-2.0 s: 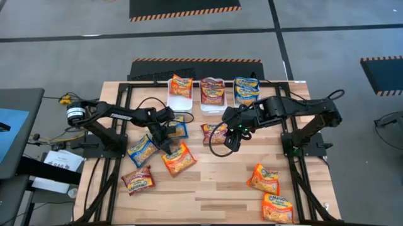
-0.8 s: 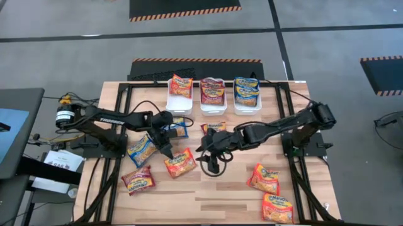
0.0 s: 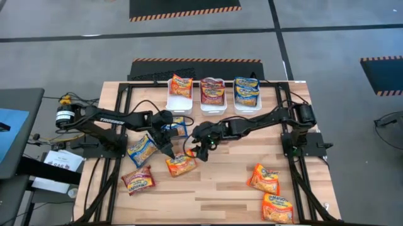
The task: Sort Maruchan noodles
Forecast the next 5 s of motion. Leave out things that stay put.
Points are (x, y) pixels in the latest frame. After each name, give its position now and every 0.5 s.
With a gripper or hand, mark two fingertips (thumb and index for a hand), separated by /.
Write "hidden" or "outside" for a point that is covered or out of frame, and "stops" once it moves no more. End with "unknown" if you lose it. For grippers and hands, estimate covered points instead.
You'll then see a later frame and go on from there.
orange noodle packet: (181, 163) (182, 163) (182, 163) (183, 163) (185, 164) (188, 158) (190, 124) (186, 81) (179, 80) (175, 87) (176, 90)
robot's left gripper: (176, 158)/(176, 158) (176, 158)/(176, 158) (176, 157)/(176, 157) (177, 156)/(177, 156) (179, 153)/(179, 153) (183, 146)/(183, 146) (181, 118)/(181, 119) (169, 103)/(169, 104) stops
robot's right gripper: (190, 151)/(192, 143) (189, 153)/(190, 145) (187, 157)/(188, 149) (188, 161)/(189, 154) (188, 159)/(188, 159) (193, 155)/(193, 154) (193, 124)/(193, 124) (191, 80)/(191, 79) (183, 81)/(183, 81) (180, 87)/(180, 87) (181, 91)/(181, 91)

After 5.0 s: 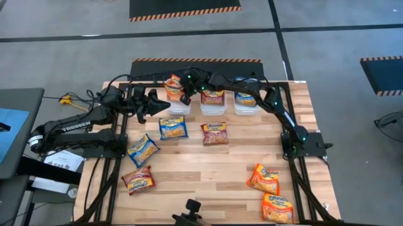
orange noodle packet: (176, 90) (178, 90) (180, 94) (181, 96) stops
operator's hand: outside (197, 220)/(203, 211) (201, 220)/(208, 213) (210, 223)/(217, 217) outside outside outside outside outside outside outside
robot's left gripper: (170, 104)/(169, 104) (170, 104)/(170, 105) (171, 102)/(171, 102) (168, 96)/(168, 96) (159, 101)/(159, 102) (155, 111)/(154, 111) (155, 112)/(155, 113) (157, 106)/(157, 106) (157, 103)/(157, 103) stops
robot's right gripper: (181, 91)/(181, 91) (184, 90)/(186, 87) (185, 90)/(188, 83) (199, 94)/(202, 87) (211, 113)/(215, 107) (209, 131)/(214, 124) (232, 94)/(240, 89) (258, 87)/(267, 83) (238, 110)/(244, 106) (226, 118)/(231, 114) (228, 118)/(231, 115)

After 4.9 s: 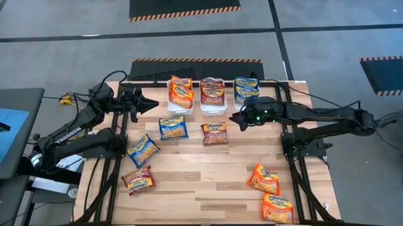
dark red noodle packet: (215, 134) (215, 134) (215, 134) (215, 134) (215, 134) (214, 134) (213, 134) (214, 134) (213, 131) (211, 117) (210, 100)
robot's right gripper: (229, 118)/(232, 115) (223, 119)/(227, 116) (221, 123)/(225, 119) (220, 132)/(224, 127) (223, 138)/(230, 136) (221, 137)/(228, 137) (221, 136)/(226, 137) (223, 137)/(223, 137) (216, 136)/(217, 136) (214, 122)/(214, 121) (219, 92)/(219, 92)

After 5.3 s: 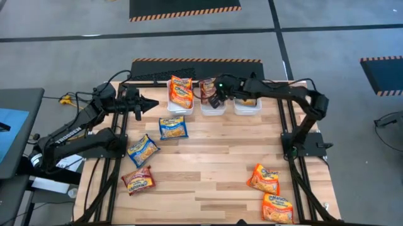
dark red noodle packet: (210, 92) (210, 95) (211, 99) stops
robot's left gripper: (158, 102)/(158, 102) (158, 102)/(158, 102) (158, 102)/(158, 102) (158, 102)/(158, 102) (159, 105)/(159, 106) (152, 120)/(152, 120) (140, 143)/(139, 144) (143, 139)/(144, 139) (144, 136)/(147, 138) (143, 141)/(147, 142) (145, 145)/(149, 147)
robot's right gripper: (216, 92)/(216, 92) (218, 101)/(219, 100) (216, 102)/(220, 99) (214, 97)/(220, 95) (204, 110)/(209, 107) (190, 118)/(193, 116) (187, 138)/(189, 134) (189, 143)/(191, 138) (195, 148)/(197, 143) (196, 144)/(198, 139) (196, 144)/(198, 139)

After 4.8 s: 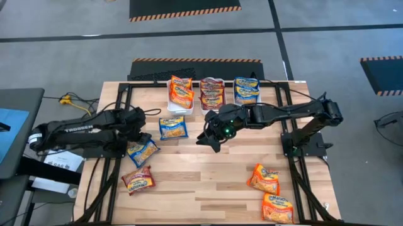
blue noodle packet: (143, 151) (147, 151) (154, 151) (158, 153) (162, 154) (163, 154) (163, 154) (165, 154) (167, 153) stops
robot's left gripper: (143, 143)/(147, 144) (145, 146)/(149, 148) (153, 147)/(153, 147) (160, 148)/(160, 148) (163, 152)/(163, 152) (164, 153)/(164, 153) (165, 154)/(165, 154) (167, 154)/(167, 154) (168, 152)/(168, 152) (172, 149)/(172, 149) (173, 147)/(173, 147)
robot's right gripper: (196, 144)/(198, 139) (196, 144)/(198, 139) (196, 143)/(198, 139) (197, 141)/(199, 138) (197, 149)/(200, 145) (185, 158)/(190, 153) (177, 153)/(182, 150) (172, 148)/(177, 145) (172, 149)/(176, 146) (172, 150)/(177, 147) (174, 149)/(175, 149)

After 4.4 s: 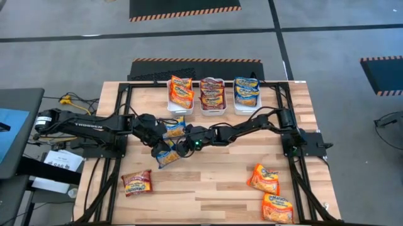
blue noodle packet: (167, 154) (168, 154) (169, 153) (169, 153) (183, 139) (220, 105) (240, 95) (247, 93) (244, 97) (243, 100) (244, 101)
robot's left gripper: (171, 150)/(171, 150) (172, 148)/(172, 148) (173, 148)/(173, 148) (170, 143)/(170, 143) (167, 131)/(167, 131) (165, 110)/(165, 110) (156, 96)/(156, 96) (153, 93)/(153, 93) stops
robot's right gripper: (172, 149)/(176, 147) (174, 149)/(175, 149) (174, 150)/(174, 150) (175, 152)/(175, 152) (188, 138)/(188, 138) (223, 107)/(223, 107) (255, 86)/(255, 86) (255, 93)/(255, 93) (251, 96)/(251, 96) (251, 99)/(253, 97) (251, 98)/(257, 95)

